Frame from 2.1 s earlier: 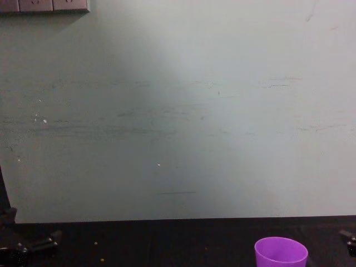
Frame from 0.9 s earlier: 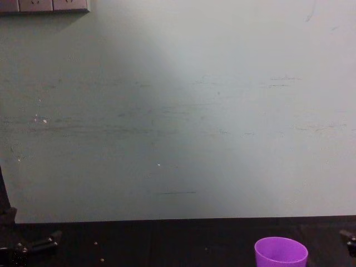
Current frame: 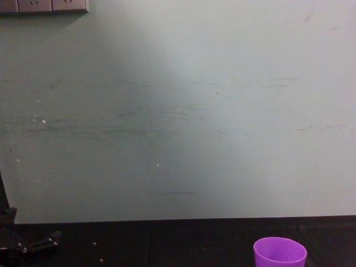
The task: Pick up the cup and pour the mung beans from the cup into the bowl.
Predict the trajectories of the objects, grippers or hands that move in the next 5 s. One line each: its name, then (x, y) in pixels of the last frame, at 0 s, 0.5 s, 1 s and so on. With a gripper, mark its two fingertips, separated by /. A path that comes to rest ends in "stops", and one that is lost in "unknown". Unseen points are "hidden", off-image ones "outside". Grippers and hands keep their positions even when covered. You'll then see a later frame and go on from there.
purple plastic cup: (280, 260) (280, 260) (277, 260) (273, 259) (273, 259) (273, 259) (298, 226) (332, 178) (348, 152) (352, 147) (352, 147)
right gripper: outside (303, 266)/(338, 256) (267, 266)/(304, 251) (250, 264)/(286, 246) (244, 260)/(282, 243) (246, 258)/(283, 243) (270, 217)/(305, 206) (303, 159)/(336, 153) (320, 131)/(353, 127) (323, 126)/(355, 123) (323, 126)/(355, 123)

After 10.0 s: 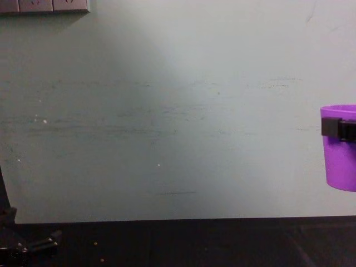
purple plastic cup: (352, 147) (352, 147) (352, 147) (352, 147) (352, 147) (352, 147) (352, 147) (352, 147) (351, 147) (340, 151) (303, 169)
right gripper: (323, 126)/(355, 123) (323, 126)/(355, 123) (323, 126)/(355, 123) (323, 126)/(355, 123) (323, 126)/(355, 123) (323, 126)/(355, 123) (323, 126)/(355, 123) (323, 126)/(355, 123) (322, 126)/(355, 124) (310, 131)/(344, 127) (272, 158)/(302, 145)

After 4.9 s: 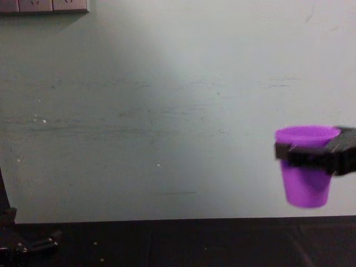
purple plastic cup: (307, 165) (285, 186) (262, 208) (255, 222) (252, 234) (252, 238) (251, 234) (251, 231) (251, 227) (251, 224) (252, 220)
mung beans: hidden hidden hidden hidden (260, 238) (258, 250) (252, 253) (246, 252) (244, 252) (243, 253) hidden
right gripper: (276, 150)/(307, 141) (257, 189)/(280, 160) (238, 228)/(253, 178) (235, 244)/(240, 190) (236, 254)/(231, 201) (235, 264)/(229, 212) (233, 262)/(225, 211) (233, 260)/(223, 209) (232, 257)/(221, 207) (232, 253)/(219, 205) (231, 249)/(219, 204)

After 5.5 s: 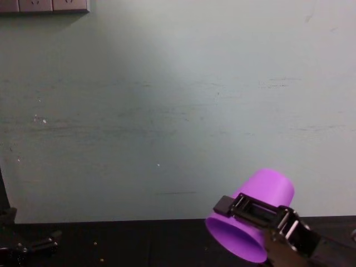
purple plastic cup: (253, 216) (274, 194) (312, 197) (308, 228) (304, 254) (300, 260) (297, 263) (297, 264) (299, 264) stops
right gripper: (231, 244)/(218, 204) (255, 214)/(259, 160) (284, 209)/(314, 164) (280, 232)/(313, 202) (276, 253)/(312, 235) (272, 262)/(307, 244) (269, 266)/(304, 252) (265, 266)/(302, 254) (260, 266)/(303, 250) outside outside

